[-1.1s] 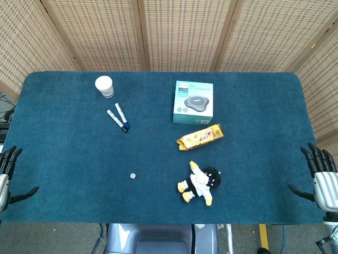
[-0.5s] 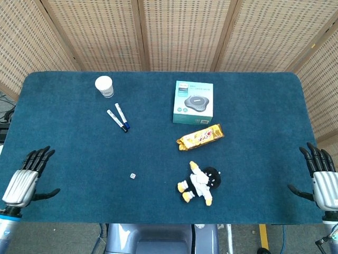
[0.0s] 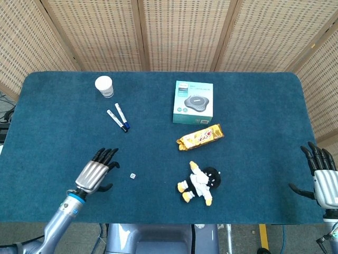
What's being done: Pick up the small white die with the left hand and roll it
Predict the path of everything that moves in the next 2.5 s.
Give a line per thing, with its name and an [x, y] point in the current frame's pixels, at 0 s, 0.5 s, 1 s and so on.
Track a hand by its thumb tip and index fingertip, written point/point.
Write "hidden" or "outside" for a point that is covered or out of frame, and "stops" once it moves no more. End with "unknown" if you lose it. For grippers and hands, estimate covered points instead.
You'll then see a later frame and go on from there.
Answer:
small white die: [133, 176] [133, 176] [133, 176] [133, 174] [130, 167] [129, 152]
left robot hand: [112, 185]/[119, 167] [132, 180]/[137, 168] [132, 179]/[135, 170] [132, 177]/[134, 171] [130, 170]/[132, 164] [123, 151]/[127, 120]

